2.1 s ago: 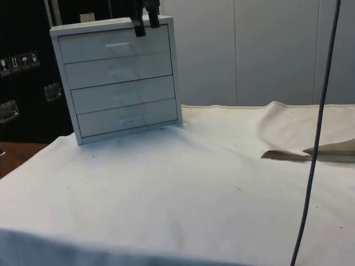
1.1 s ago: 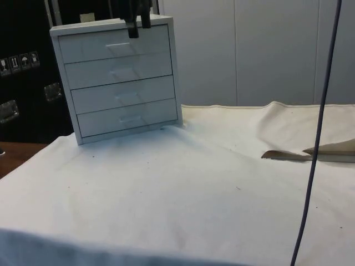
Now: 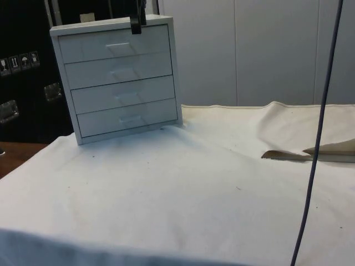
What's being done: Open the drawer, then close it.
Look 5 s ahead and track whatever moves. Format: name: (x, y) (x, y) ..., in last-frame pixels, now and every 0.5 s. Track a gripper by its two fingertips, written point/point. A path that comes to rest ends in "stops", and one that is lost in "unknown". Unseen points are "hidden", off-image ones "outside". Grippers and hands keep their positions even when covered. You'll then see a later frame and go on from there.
black robot gripper: (136, 33)/(142, 24) (136, 33)/(138, 24) (133, 36)/(132, 26) (130, 39)/(126, 29) (125, 45)/(120, 33) (126, 45)/(118, 33) (127, 45)/(118, 31) (123, 48)/(115, 30) (124, 53)/(116, 33) (124, 56)/(115, 35) (124, 63)/(115, 42)

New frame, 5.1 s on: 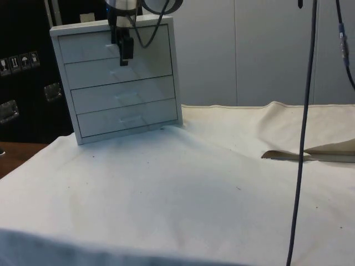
white metal drawer: (115, 44) (116, 43) (116, 44) (115, 44) (116, 44) (115, 43) (116, 43) (118, 44) (119, 47) (121, 48) (122, 49)
black robot gripper: (124, 64)/(115, 43) (125, 63)/(116, 42) (124, 64)/(116, 43) (122, 63)/(116, 45) (120, 55)/(117, 49) (118, 52)/(117, 49) (120, 51)/(119, 49) (122, 55)/(121, 51) (125, 59)/(124, 55) (128, 61)/(127, 57) (128, 63)/(127, 59)

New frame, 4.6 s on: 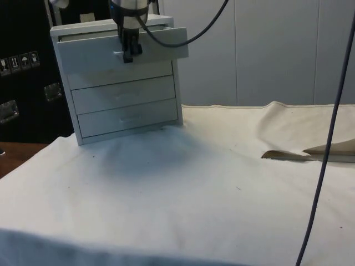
white metal drawer: (121, 48) (122, 50) (122, 50) (122, 57) (123, 62) (123, 62) (123, 62) (123, 62) (123, 62) (123, 63) (121, 57)
black robot gripper: (128, 62)/(127, 58) (128, 63)/(127, 59) (130, 69)/(125, 53) (130, 79)/(120, 51) (127, 93)/(117, 61) (130, 104)/(122, 78) (134, 102)/(129, 92) (138, 94)/(135, 92) (140, 87)/(137, 85) (140, 82)/(137, 79) (137, 68)/(134, 67)

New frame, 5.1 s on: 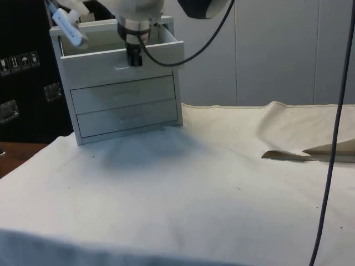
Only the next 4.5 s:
white metal drawer: (121, 55) (119, 49) (118, 46) (117, 45) stops
black robot gripper: (136, 65)/(133, 64) (131, 53)/(128, 52) (127, 46)/(126, 45) (125, 43)/(125, 42) (122, 42)/(122, 41) (119, 41)/(118, 40) (115, 39)/(114, 37) (111, 37)/(111, 36) (109, 37)/(109, 36) (108, 43)/(109, 28)

